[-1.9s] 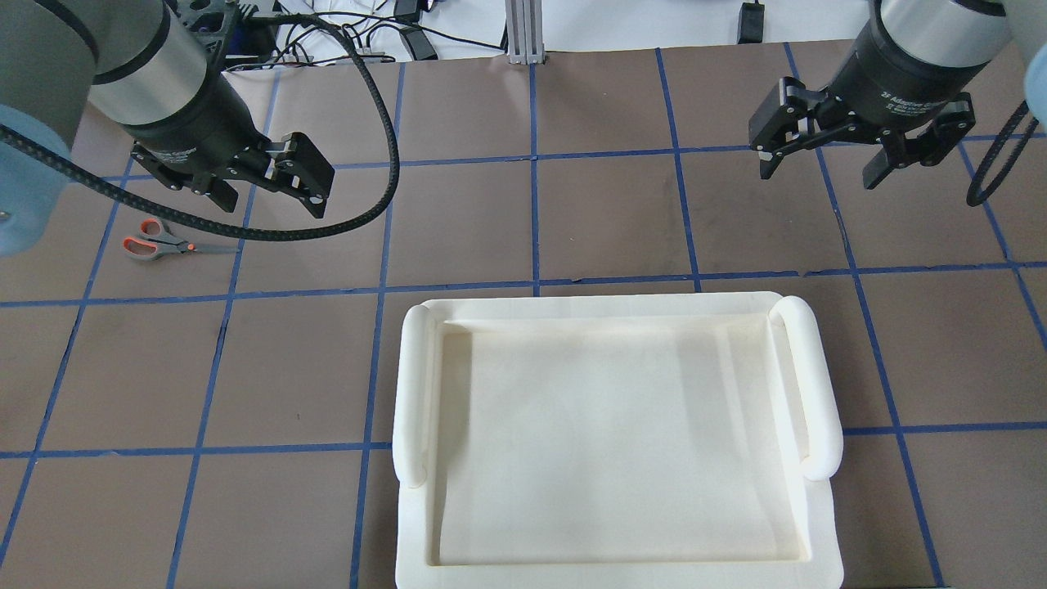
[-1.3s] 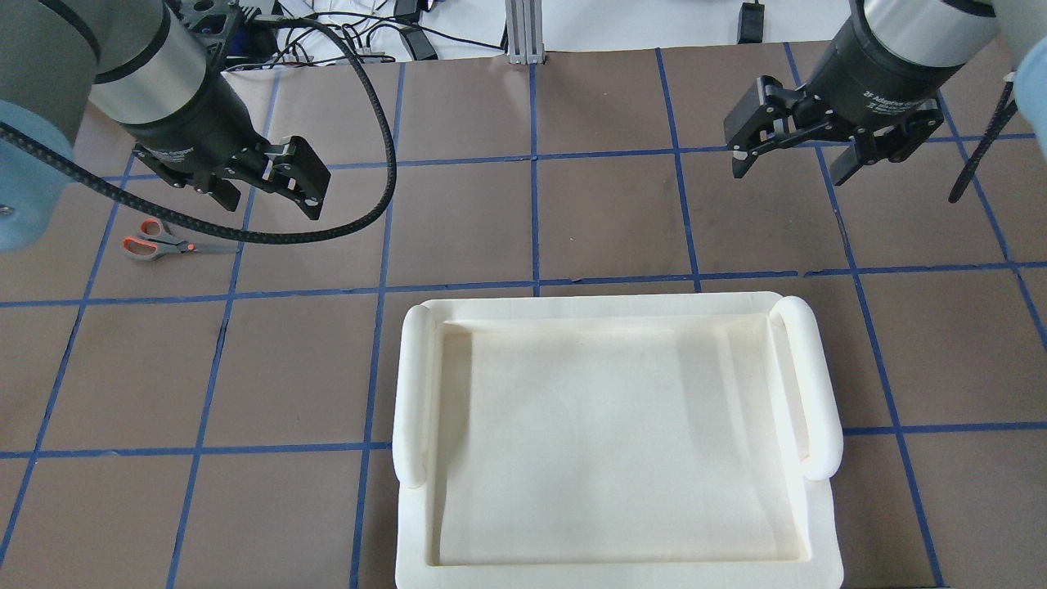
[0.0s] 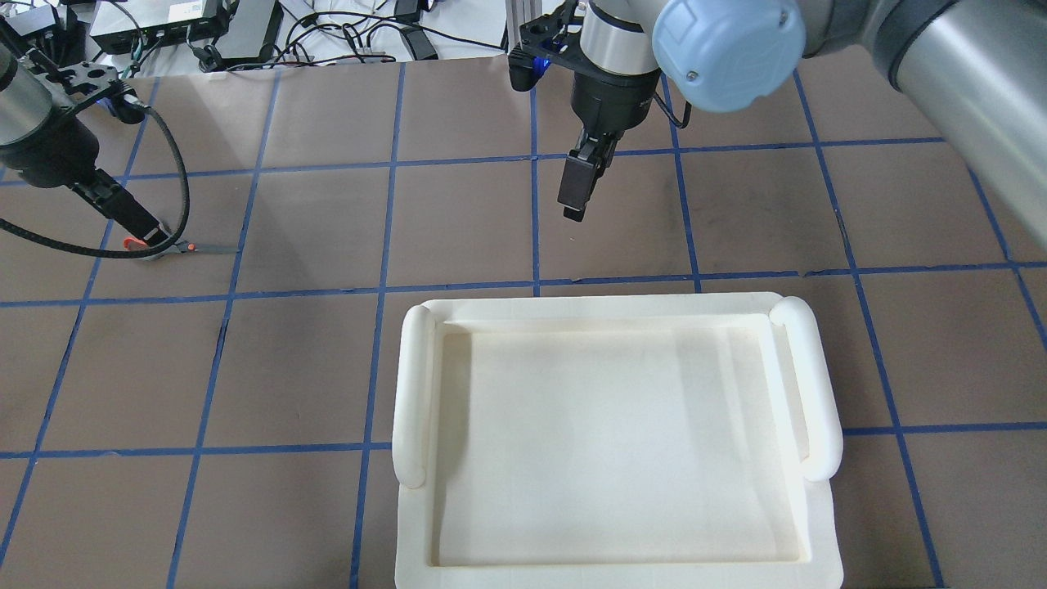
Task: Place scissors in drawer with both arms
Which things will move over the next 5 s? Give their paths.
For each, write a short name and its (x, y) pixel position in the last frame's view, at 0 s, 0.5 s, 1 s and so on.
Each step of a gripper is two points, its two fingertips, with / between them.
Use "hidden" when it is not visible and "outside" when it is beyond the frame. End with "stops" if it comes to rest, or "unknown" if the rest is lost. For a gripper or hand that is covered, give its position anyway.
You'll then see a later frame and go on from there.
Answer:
robot's left gripper: (123, 210)/(166, 243) (133, 205)/(160, 244) (144, 178)/(172, 220) (180, 199)/(188, 240) (176, 230)/(170, 269) (177, 234)/(168, 272) (182, 228)/(171, 266) (192, 216)/(178, 254) (189, 222)/(175, 260) (187, 231)/(175, 266) (188, 241)/(181, 259)
robot's right gripper: (574, 218)/(601, 168) (601, 274)/(602, 229) (592, 288)/(582, 247) (587, 311)/(578, 274) (585, 320)/(577, 283) (582, 325)/(576, 288) (586, 343)/(579, 307) (585, 341)/(577, 305) (582, 332)/(576, 298) (573, 308)/(568, 271) (581, 315)/(577, 278)

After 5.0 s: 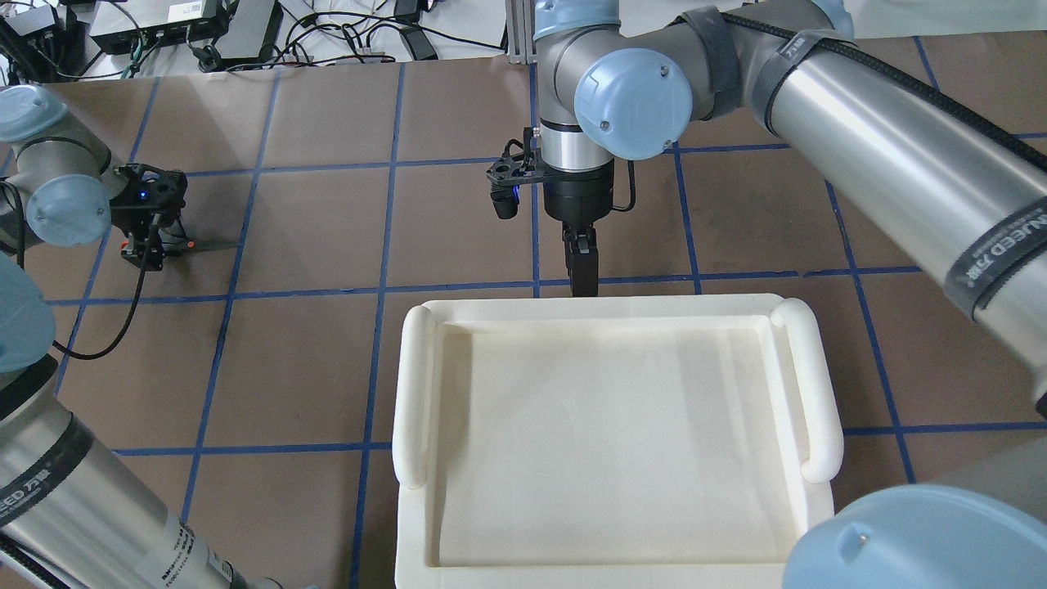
orange-handled scissors: (168, 242) (168, 242) (168, 242) (160, 237) (152, 233) (118, 216) (80, 204) (52, 200) (34, 200) (40, 197) (44, 195)
wooden drawer with white handle: hidden hidden hidden hidden hidden hidden hidden (584, 386) (581, 371) (578, 353) (578, 334)
robot's left gripper: (188, 241)/(181, 259) (188, 241)/(182, 259) (187, 240)/(181, 258) (185, 239)/(179, 257) (171, 233)/(164, 252) (137, 217)/(126, 237) (98, 202)/(83, 225) (68, 197)/(51, 223) (51, 197)/(34, 223) (56, 194)/(37, 222) (63, 190)/(44, 217)
robot's right gripper: (581, 315)/(577, 278) (583, 318)/(578, 286) (586, 318)/(580, 290) (586, 321)/(580, 294) (586, 332)/(581, 306) (584, 335)/(580, 312) (586, 334)/(583, 319) (582, 320)/(580, 306) (574, 298)/(572, 284) (568, 279)/(565, 263) (565, 259)/(562, 244)

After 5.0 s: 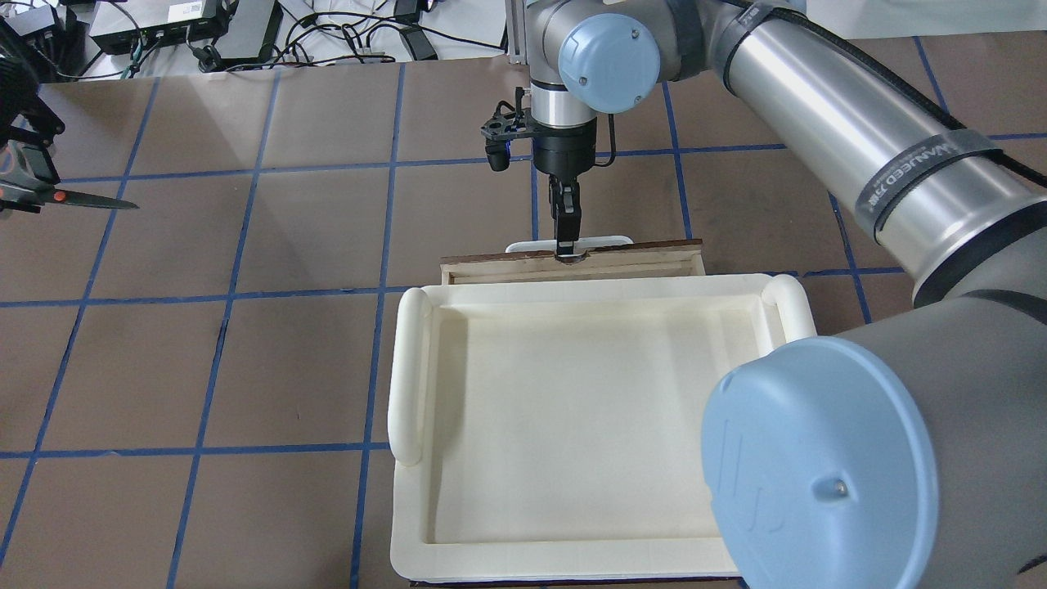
orange-handled scissors: (44, 195) (47, 195) (52, 195) (66, 196) (120, 199) (238, 207) (342, 219) (442, 232) (510, 249) (536, 265) (542, 272)
wooden drawer with white handle: (578, 334) (578, 315) (578, 300) stops
robot's left gripper: (63, 190)/(44, 217) (67, 190)/(47, 218) (66, 191)/(46, 219) (72, 195)/(52, 222) (125, 193)/(107, 220) (246, 198)/(236, 225) (363, 206)/(361, 232) (464, 223)/(462, 249) (532, 249)/(533, 274) (546, 264)/(549, 288) (547, 271)/(551, 295)
robot's right gripper: (565, 259)/(562, 243) (564, 239)/(562, 224) (564, 221)/(563, 205) (563, 208)/(561, 188) (592, 158)/(596, 109) (712, 130)/(750, 77) (761, 156)/(847, 133) (765, 177)/(863, 173) (761, 181)/(860, 181) stops

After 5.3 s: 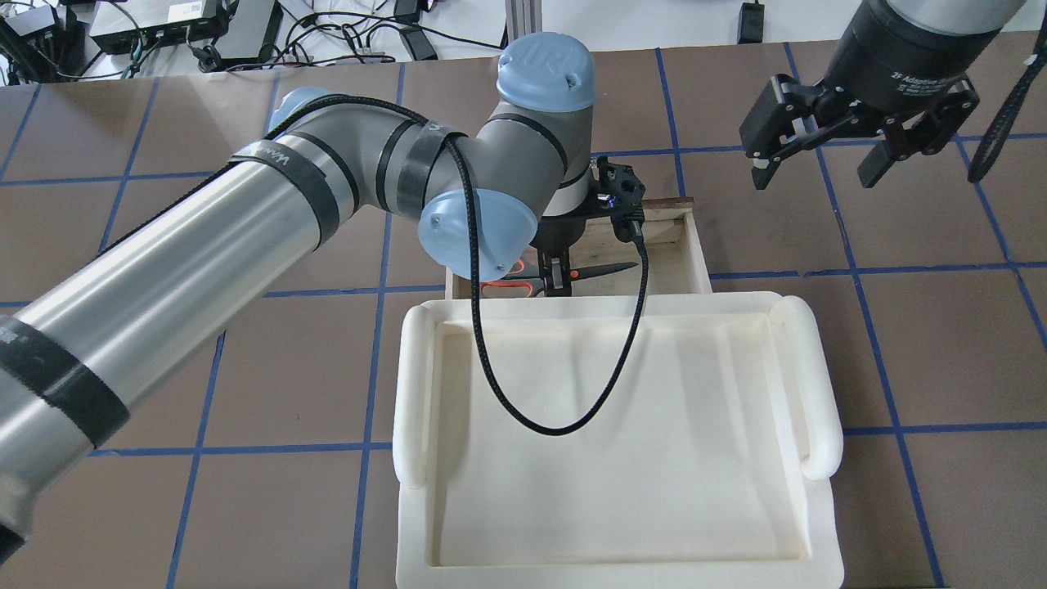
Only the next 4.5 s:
robot's left gripper: (551, 274)/(554, 297) (552, 275)/(556, 300) (551, 243)/(558, 294) (478, 191)/(492, 245) (339, 144)/(374, 190) (265, 135)/(326, 172) (242, 164)/(323, 176) (239, 179)/(323, 186) stops

